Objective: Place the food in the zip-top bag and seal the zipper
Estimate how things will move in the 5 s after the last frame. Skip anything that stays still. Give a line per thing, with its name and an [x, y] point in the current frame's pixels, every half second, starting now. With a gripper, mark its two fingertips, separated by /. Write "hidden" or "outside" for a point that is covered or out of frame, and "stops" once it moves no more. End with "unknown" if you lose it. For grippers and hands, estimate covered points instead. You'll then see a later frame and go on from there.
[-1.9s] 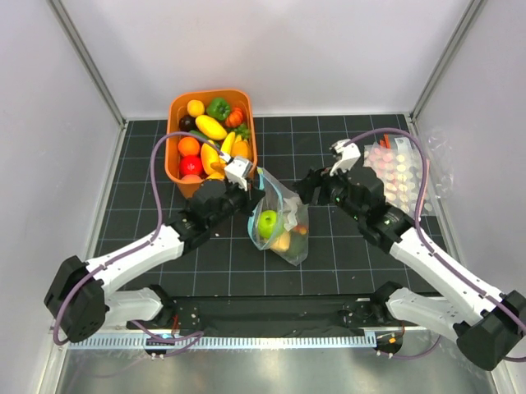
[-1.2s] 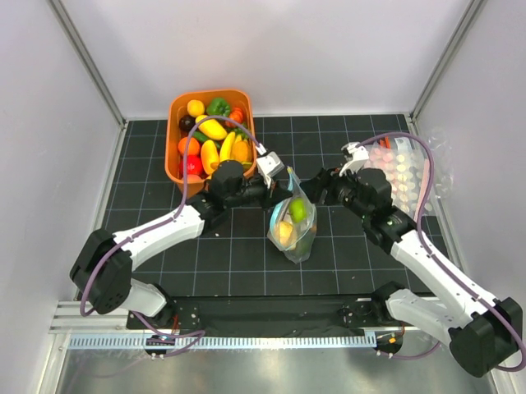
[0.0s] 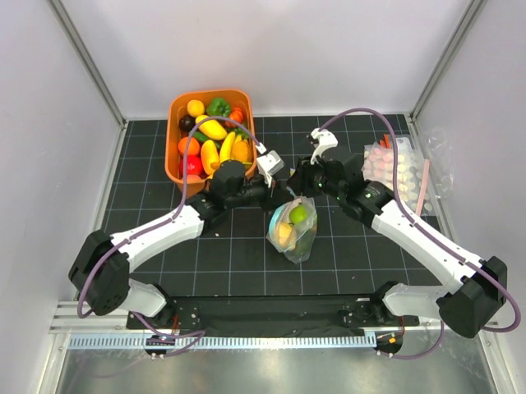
clear zip-top bag with blue zipper: [293, 226] [292, 224] [288, 240] [287, 252] [288, 260] stops
green apple: [299, 215] [299, 217] [288, 231] [281, 241] [280, 248] [281, 251] [281, 248] [280, 247] [279, 248] stops
yellow lemon: [284, 235] [283, 236] [281, 257] [280, 269] [280, 275] [280, 277] [282, 275] [282, 275] [285, 275] stops
white radish with green leaves: [290, 215] [290, 214] [268, 234] [261, 248] [261, 258] [261, 259] [260, 255] [260, 256] [260, 260] [260, 264] [259, 266]
robot's left gripper: [293, 196]/[294, 197] [273, 180]/[288, 195] [243, 189]/[261, 200] [239, 212]/[253, 229] [250, 218]/[261, 235] [261, 230]/[261, 230] [259, 227]/[259, 227] [259, 228]/[259, 228] [259, 228]/[259, 228] [254, 219]/[262, 234] [261, 227]/[267, 240]
robot's right gripper: [289, 182]/[297, 180] [294, 183]/[294, 183] [274, 203]/[274, 202] [271, 218]/[271, 218] [263, 233]/[263, 233] [261, 236]/[261, 234] [262, 232]/[267, 214] [256, 232]/[259, 223] [259, 223]/[260, 220] [257, 230]/[258, 228] [260, 230]/[261, 227]

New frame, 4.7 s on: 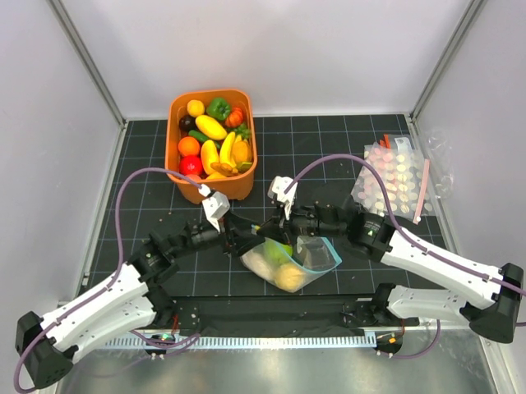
clear zip-top bag with blue zipper: [289, 260] [289, 260] [288, 260] [289, 261] [291, 261] [291, 263] [292, 265] [291, 266] [289, 265] [285, 262] [255, 247]
green apple: [278, 250] [277, 252] [277, 253] [278, 254] [279, 254] [280, 254] [279, 256] [279, 257] [278, 257] [274, 255] [252, 243]
yellow lemon: [288, 277] [288, 277] [288, 277] [288, 277] [287, 279] [288, 281] [290, 283] [291, 283] [291, 282] [289, 279] [267, 264]
white radish with green leaves: [260, 265] [259, 267] [258, 268] [258, 268] [260, 267] [261, 268] [260, 270] [260, 271] [259, 272] [256, 272] [237, 260]
robot's left gripper: [258, 223]/[265, 237] [264, 232]/[265, 235] [265, 236]/[265, 236] [264, 236]/[264, 236] [261, 230]/[264, 237] [260, 229]/[265, 245] [264, 233]/[267, 247] [263, 234]/[265, 246] [264, 240]/[264, 240] [257, 235]/[257, 235] [220, 213]/[221, 214]
robot's right gripper: [257, 231]/[258, 229] [261, 230]/[262, 227] [258, 232]/[263, 218] [261, 224]/[262, 222] [263, 224]/[264, 221] [262, 234]/[263, 232] [262, 238]/[263, 236] [264, 238]/[264, 235] [263, 237]/[264, 235] [260, 233]/[261, 230] [261, 228]/[262, 226]

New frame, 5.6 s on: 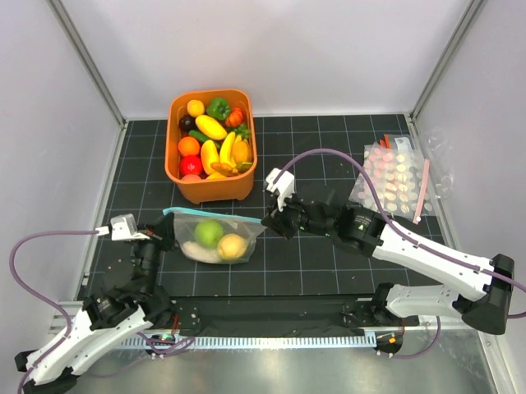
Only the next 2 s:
clear zip-top bag with blue zipper: [215, 236] [222, 232] [230, 220] [236, 209] [236, 209]
green apple: [209, 234] [217, 234] [223, 226] [228, 219] [228, 219]
yellow lemon: [232, 247] [240, 245] [246, 231] [251, 219] [251, 219]
white radish with green leaves: [202, 253] [213, 256] [219, 248] [225, 242] [225, 242]
robot's left gripper: [170, 211]/[170, 211] [180, 209]/[181, 209] [161, 208]/[191, 201] [172, 206]/[202, 200] [164, 211]/[191, 203]
robot's right gripper: [264, 220]/[266, 218] [270, 211]/[272, 209] [265, 183]/[286, 173] [308, 176]/[338, 176] [321, 177]/[352, 185]

